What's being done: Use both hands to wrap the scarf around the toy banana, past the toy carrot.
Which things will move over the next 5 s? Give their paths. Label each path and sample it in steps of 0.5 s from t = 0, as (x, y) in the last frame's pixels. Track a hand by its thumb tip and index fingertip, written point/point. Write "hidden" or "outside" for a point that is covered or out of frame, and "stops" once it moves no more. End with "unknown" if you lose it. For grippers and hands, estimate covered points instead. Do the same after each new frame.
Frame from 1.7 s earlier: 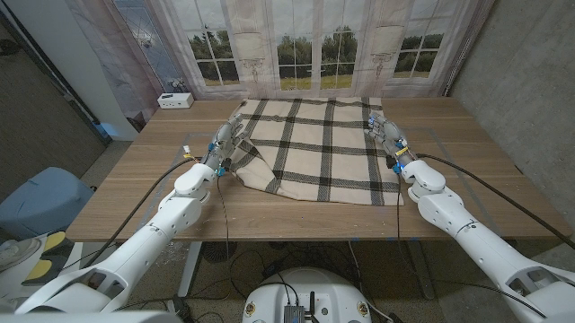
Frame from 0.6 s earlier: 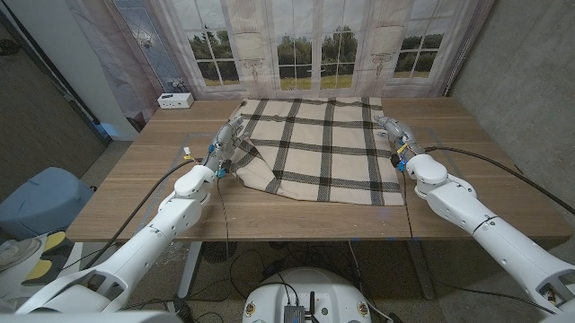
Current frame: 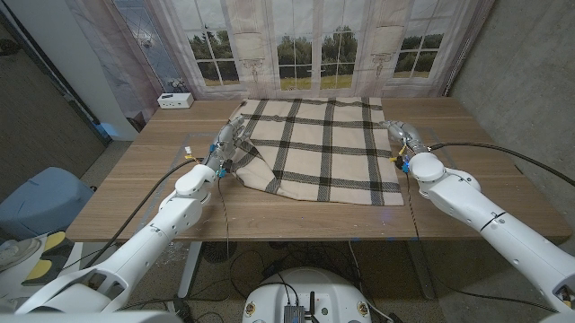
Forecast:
yellow toy banana: (410, 165) (410, 165) (410, 165) (410, 165) (410, 165) (410, 164) (411, 161) (409, 160) (407, 158) (402, 146) (389, 134)
right robot hand: (390, 139)/(381, 124) (395, 145)/(387, 130) (400, 150)/(393, 136) (404, 156)/(398, 142) (404, 161)/(401, 148) (404, 165)/(405, 153) (404, 167)/(410, 157) (403, 165)/(409, 155) (401, 163)/(408, 154) (394, 151)/(401, 141) (381, 139)/(389, 128)

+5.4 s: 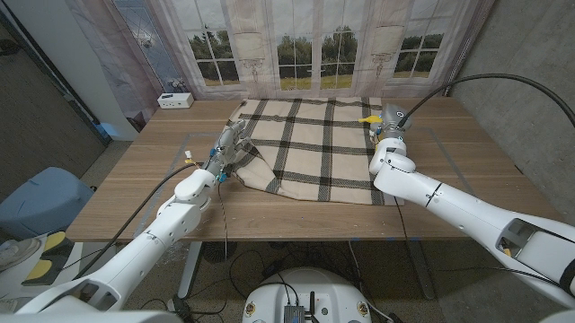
yellow toy banana: (376, 127) (361, 124) (347, 123) (335, 125) (327, 129) (323, 133) (323, 139) (322, 143) stops
left robot hand: (250, 139)/(244, 120) (248, 140)/(242, 122) (246, 140)/(241, 123) (245, 141)/(240, 124) (245, 142)/(239, 125) (246, 143)/(239, 126) (247, 144)/(240, 126) (244, 146)/(243, 130) (240, 149)/(247, 136) (238, 153)/(248, 144) (235, 156)/(243, 151)
right robot hand: (371, 134)/(376, 121) (358, 129)/(360, 117) (346, 128)/(345, 116) (335, 129)/(331, 117) (327, 132)/(322, 121) (324, 135)/(317, 124) (324, 137)/(317, 127) (326, 139)/(323, 130) (331, 142)/(332, 135) (340, 150)/(341, 143) (349, 160)/(348, 154)

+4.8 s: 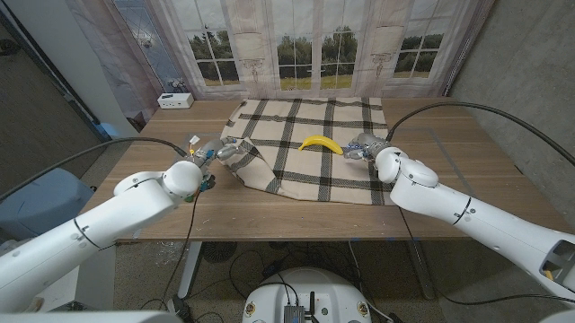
beige plaid scarf: (314, 149) (314, 149) (314, 149) (314, 149) (310, 152) (307, 153) (307, 149) (305, 145) (304, 139) stops
left robot hand: (235, 154)/(246, 149) (233, 158)/(239, 154) (232, 160)/(235, 156) (232, 161)/(234, 157) (233, 162)/(235, 157) (232, 162)/(235, 157) (232, 162)/(234, 157) (231, 162)/(233, 157) (230, 159)/(233, 155) (230, 156)/(233, 151) (235, 154)/(237, 149)
right robot hand: (345, 155)/(344, 149) (354, 166)/(353, 160) (363, 176)/(360, 173) (367, 189)/(362, 187) (362, 196)/(355, 193) (358, 194)/(352, 189) (359, 187)/(354, 180) (358, 165)/(353, 157) (362, 138)/(358, 132) (364, 131)/(360, 124) (365, 131)/(362, 124)

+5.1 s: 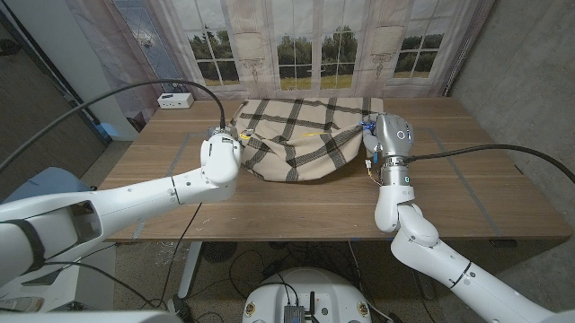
beige plaid scarf: (305, 136) (306, 137) (307, 138) (308, 139) (310, 139) (313, 138) (315, 137) (319, 138) (324, 139) (331, 141) (337, 143)
yellow toy banana: (317, 141) (317, 140) (317, 139) (317, 138) (319, 137) (323, 136) (326, 135) (333, 134) (341, 134) (348, 137) (356, 142)
left robot hand: (236, 153)/(238, 149) (243, 154)/(245, 150) (249, 155)/(251, 151) (252, 156)/(254, 151) (252, 154)/(254, 149) (251, 151)/(253, 146) (251, 149)/(252, 143) (253, 149)/(254, 143) (257, 150)/(258, 144) (264, 152)/(265, 147) (272, 153)/(272, 146)
right robot hand: (365, 131)/(362, 124) (365, 131)/(362, 124) (366, 131)/(362, 124) (366, 132)/(363, 125) (372, 135)/(370, 128) (381, 138)/(379, 131) (391, 141)/(389, 135) (398, 143)/(397, 136) (405, 144)/(404, 137) (417, 147)/(416, 140) (429, 151)/(429, 143)

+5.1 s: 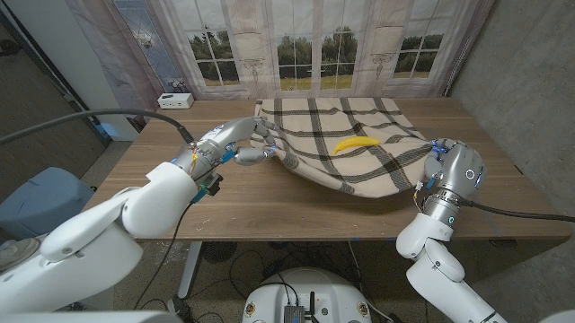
beige plaid scarf: (339, 144) (343, 144) (340, 143) (332, 140) (326, 136) (321, 133) (319, 131) stops
left robot hand: (273, 153)/(274, 146) (280, 151)/(281, 144) (277, 144)/(280, 137) (268, 130)/(270, 124) (261, 117)/(262, 110) (257, 106)/(257, 99) (256, 98)/(256, 92) (256, 92)/(255, 86) (258, 91)/(256, 85) (258, 92)/(256, 86) (254, 96)/(252, 90)
right robot hand: (431, 152)/(432, 144) (437, 151)/(440, 142) (434, 144)/(437, 135) (419, 129)/(422, 120) (405, 113)/(407, 105) (395, 101)/(396, 93) (389, 93)/(389, 85) (383, 86)/(384, 78) (378, 84)/(379, 76) (375, 87)/(376, 79) (370, 94)/(371, 87)

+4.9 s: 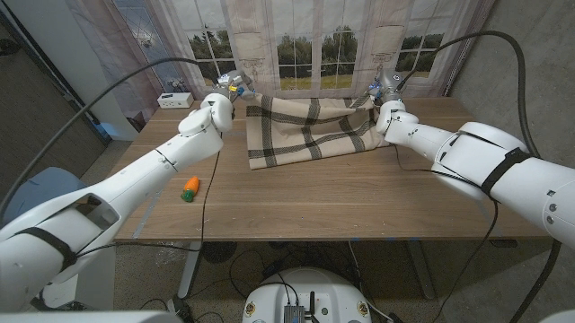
left robot hand: (255, 96)/(254, 91) (250, 98)/(245, 88) (247, 97)/(236, 86) (249, 98)/(230, 88) (248, 106)/(238, 95) (251, 113)/(247, 102) (257, 120)/(253, 109) (261, 124)/(259, 113) stops
right robot hand: (371, 92)/(372, 85) (367, 100)/(367, 94) (369, 100)/(365, 93) (377, 100)/(375, 90) (388, 107)/(392, 96) (397, 113)/(405, 103) (404, 116)/(415, 108) (408, 122)/(421, 116) (408, 126)/(422, 122) (407, 129)/(420, 125) (405, 131)/(418, 128)

